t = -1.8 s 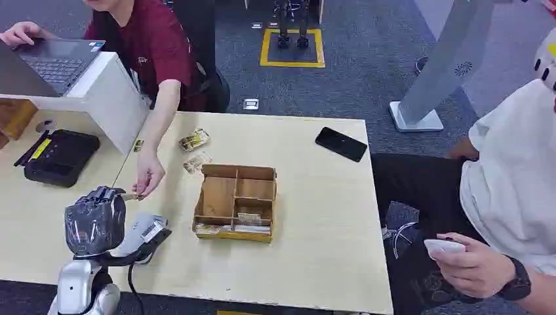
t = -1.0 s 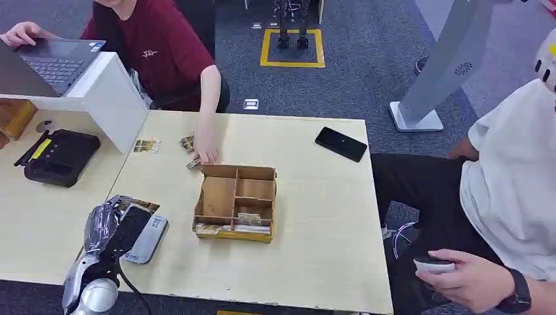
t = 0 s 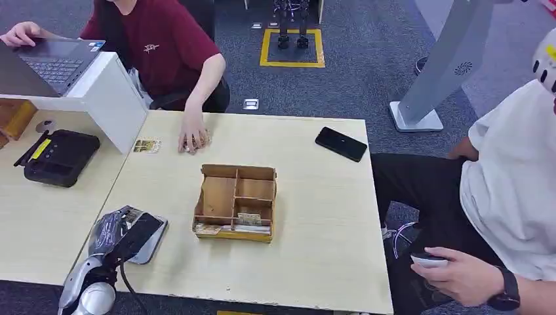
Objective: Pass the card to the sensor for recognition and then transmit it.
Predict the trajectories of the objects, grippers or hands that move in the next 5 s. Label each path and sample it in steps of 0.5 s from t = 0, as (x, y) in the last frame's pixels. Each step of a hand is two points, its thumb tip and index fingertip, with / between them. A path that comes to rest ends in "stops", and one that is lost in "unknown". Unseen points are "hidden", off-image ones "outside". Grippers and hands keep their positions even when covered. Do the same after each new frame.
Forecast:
brown and yellow card: (141, 218) (134, 223) (137, 215) (140, 207) (97, 164) (63, 142) (69, 143) (108, 137) (169, 126) (182, 128) (182, 128)
yellow picture card: (194, 140) (191, 140) (190, 139) (188, 137) (185, 132) stops
white round device: (430, 261) (424, 261) (424, 251) (423, 241) (397, 241) (394, 240) (401, 229) (446, 210) (507, 190) (498, 195) (476, 204)
five-fingered robot hand: (128, 218)/(129, 209) (129, 224)/(131, 214) (128, 216)/(129, 207) (127, 208)/(128, 200) (83, 170)/(80, 161) (48, 149)/(44, 139) (55, 150)/(50, 142) (85, 155)/(55, 137) (157, 197)/(115, 158) (207, 254)/(200, 205) (205, 260)/(204, 214)
left hand of person in red: (39, 32)/(36, 45) (39, 31)/(36, 44) (39, 31)/(35, 43) (38, 31)/(35, 42) (39, 31)/(36, 43) (39, 31)/(36, 44) (38, 31)/(34, 43) (38, 31)/(34, 43) (40, 34)/(31, 44) (42, 36)/(24, 44) (41, 36)/(24, 44)
right hand of person in red: (182, 142)/(181, 152) (177, 143)/(178, 153) (176, 139)/(178, 149) (174, 135)/(177, 145) (180, 136)/(182, 148) (168, 124)/(165, 135) (115, 134)/(115, 143) (113, 133)/(115, 140) (170, 120)/(173, 127) (183, 121)/(186, 129) (165, 130)/(167, 141)
hand of person in white, with watch: (426, 249)/(412, 266) (420, 250)/(407, 267) (419, 239)/(407, 258) (418, 228)/(407, 248) (390, 225)/(382, 248) (386, 225)/(377, 247) (398, 217)/(385, 239) (446, 201)/(427, 213) (509, 186)/(485, 183) (504, 192)/(479, 188) (482, 201)/(458, 201)

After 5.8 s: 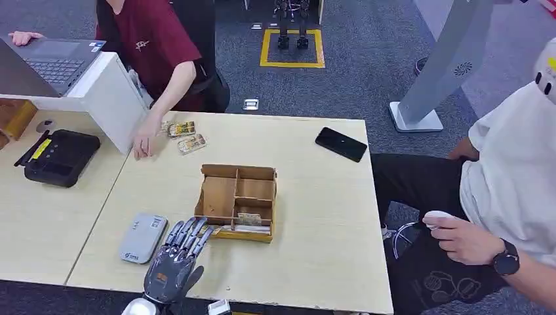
pale printed card: (208, 229) (208, 229) (208, 229) (208, 229) (208, 229) (208, 229) (208, 229) (208, 229) (205, 231) (196, 213) (143, 138)
wooden compartment organizer: (235, 203) (235, 203) (235, 203) (235, 203) (235, 203) (235, 203) (235, 203) (235, 203) (232, 207) (231, 213) (231, 213)
green and yellow card: (147, 146) (162, 144) (178, 142) (191, 141) stops
white round device: (440, 220) (442, 215) (443, 209) (442, 204) (435, 204) (432, 205) (430, 206) (428, 207) (434, 203) (484, 164) (428, 155)
five-fingered robot hand: (202, 268)/(211, 229) (202, 262)/(208, 222) (202, 257)/(204, 216) (203, 252)/(202, 210) (208, 248)/(206, 205) (210, 246)/(208, 205) (211, 244)/(210, 207) (213, 242)/(212, 209) (208, 235)/(213, 227) (191, 207)/(196, 201) (134, 135)/(141, 126)
right hand of person in red: (135, 146)/(137, 159) (152, 140)/(154, 153) (168, 134)/(171, 147) (180, 129)/(183, 141) (178, 124)/(178, 135) (180, 127)/(180, 138) (183, 132)/(184, 144) (185, 137)/(188, 150) (172, 124)/(171, 136) (162, 128)/(165, 138) (158, 124)/(162, 137)
hand of person in white, with watch: (447, 217)/(424, 220) (448, 212)/(425, 214) (450, 207)/(426, 208) (450, 203)/(425, 203) (445, 201)/(418, 202) (442, 201)/(416, 204) (440, 202)/(415, 206) (437, 203)/(414, 208) (444, 199)/(420, 204) (495, 164)/(470, 167) (442, 156)/(417, 160)

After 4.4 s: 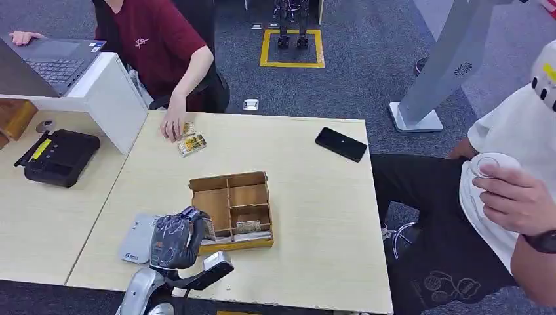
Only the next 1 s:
pale printed card: (207, 228) (154, 153) (123, 106)
white round device: (495, 166) (439, 157) (413, 165)
five-fingered robot hand: (202, 222)/(207, 216) (145, 149)/(152, 141) (113, 101)/(118, 91)
right hand of person in red: (162, 129)/(166, 138) (159, 124)/(162, 137) (132, 101)/(135, 110)
hand of person in white, with watch: (506, 166)/(480, 169) (453, 158)/(428, 162) (428, 164)/(402, 171)

